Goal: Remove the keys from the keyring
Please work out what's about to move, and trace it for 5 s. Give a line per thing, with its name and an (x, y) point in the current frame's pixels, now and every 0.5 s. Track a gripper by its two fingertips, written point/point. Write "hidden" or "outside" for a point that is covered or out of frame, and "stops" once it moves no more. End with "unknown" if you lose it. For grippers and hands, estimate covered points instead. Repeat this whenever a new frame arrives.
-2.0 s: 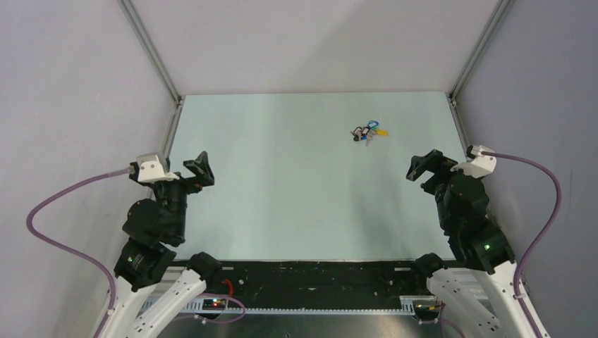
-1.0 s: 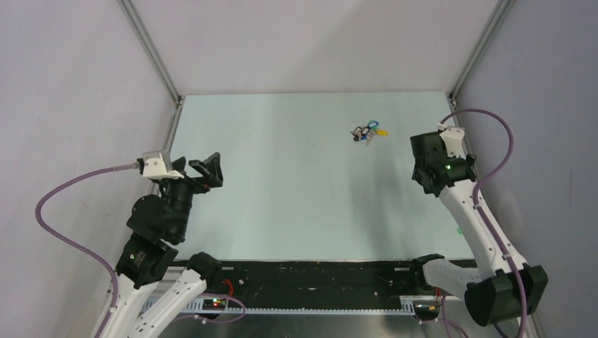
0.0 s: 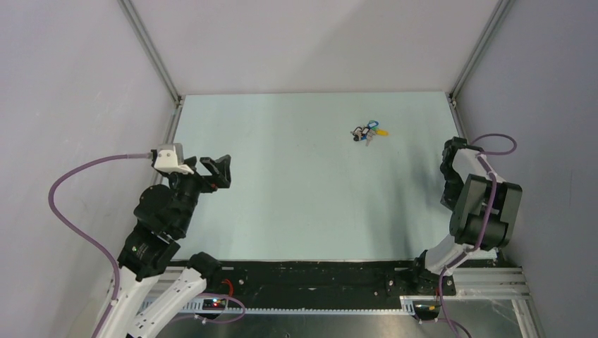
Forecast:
large metal keyring disc with small wire loops: hidden hidden hidden (446, 121) (354, 93) (335, 109) (338, 99) (329, 99) (318, 100) (313, 101) (313, 102)
key with green tag: hidden hidden hidden hidden hidden (325, 146) (336, 140) (339, 147) (324, 150) (316, 152) (314, 148)
robot's left gripper: (198, 156)/(229, 155) (194, 157)/(225, 155) (190, 157)/(221, 153) (190, 158)/(221, 155) (204, 156)/(235, 157) (240, 152)/(264, 158) (287, 144)/(306, 161) (299, 132)/(319, 154) (306, 129)/(320, 148) (301, 136)/(316, 157) (307, 141)/(320, 166)
robot's right gripper: (459, 213)/(486, 216) (473, 219)/(493, 220) (485, 214)/(485, 214) (447, 129)/(448, 129) (362, 107)/(362, 107) (343, 123)/(343, 123) (346, 116)/(346, 115) (329, 122)/(329, 122) (321, 120)/(321, 120) stops

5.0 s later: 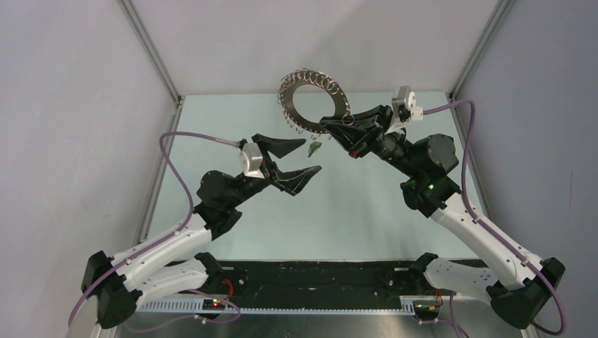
large metal keyring disc with small wire loops: (313, 102) (313, 102) (309, 125) (301, 176) hidden (299, 183) (311, 182) (310, 180) (300, 193) (305, 199) (312, 195)
key with green tag: (314, 148) (315, 147) (316, 144) hidden hidden hidden (286, 169) (289, 174) stops
robot's left gripper: (307, 141)/(320, 166) (315, 138)/(324, 152) (322, 142)/(322, 142) (310, 150)/(310, 150) (292, 162)/(292, 162) (279, 148)/(279, 148) (290, 168)/(290, 168) (295, 172)/(295, 172) stops
robot's right gripper: (322, 118)/(322, 118) (322, 119)/(322, 119) (324, 116)/(324, 116) (343, 139)/(361, 130) (339, 168)/(352, 153) (336, 165)/(348, 150) (325, 174)/(331, 159) (314, 178)/(316, 168) (304, 179)/(305, 171) (298, 179)/(298, 174) (296, 176)/(296, 176)

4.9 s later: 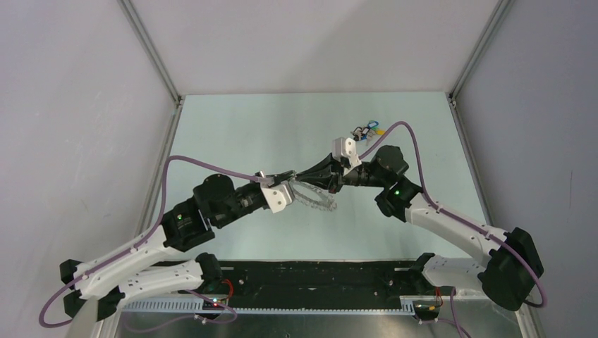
large metal keyring disc with small wire loops: (312, 195) (311, 194) (293, 185) (304, 186) (312, 192) (290, 174) (291, 179) (296, 194) (298, 189) (293, 191) (293, 191)
robot's right gripper: (295, 176)/(295, 176) (301, 174)/(301, 174) (301, 164)/(301, 164) (303, 168)/(303, 168) (304, 175)/(304, 175) (304, 189)/(306, 175) (301, 181)/(303, 171) (295, 175)/(296, 169) (291, 173)/(292, 169) stops

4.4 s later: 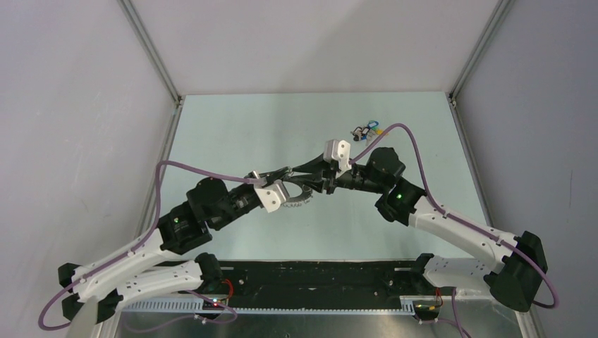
robot's right gripper: (291, 176)/(292, 169) (290, 173)/(291, 171) (291, 175)/(291, 175) (297, 171)/(297, 171) (298, 165)/(298, 165) (295, 166)/(295, 166) (299, 169)/(299, 169) (297, 174)/(297, 174) (288, 171)/(288, 171) (292, 174)/(296, 163) (312, 184)/(317, 168)

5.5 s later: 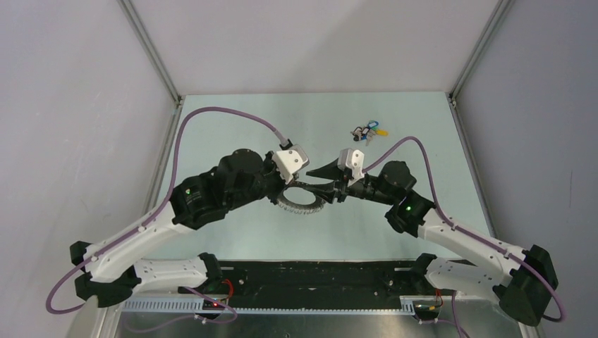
large metal keyring disc with small wire loops: (301, 197) (301, 201) (300, 197) (295, 201) (300, 195) (305, 198) (305, 209) (310, 199) (354, 177) (380, 166) (386, 164)
robot's left gripper: (297, 176)/(297, 176) (298, 180)/(298, 180) (296, 182)/(296, 182) (297, 182)/(297, 182) (294, 181)/(294, 181) (297, 184)/(297, 184) (300, 193)/(300, 193) (291, 180)/(291, 180) (314, 147)/(314, 147) (355, 128)/(355, 128) (355, 125)/(367, 112)
robot's right gripper: (303, 185)/(306, 173) (303, 186)/(308, 169) (303, 187)/(306, 174) (295, 191)/(297, 181) (298, 183)/(298, 183) (302, 187)/(302, 187) (303, 201)/(303, 201) (308, 188)/(308, 188) (347, 159)/(347, 159) (387, 150)/(387, 150) (395, 149)/(395, 149)

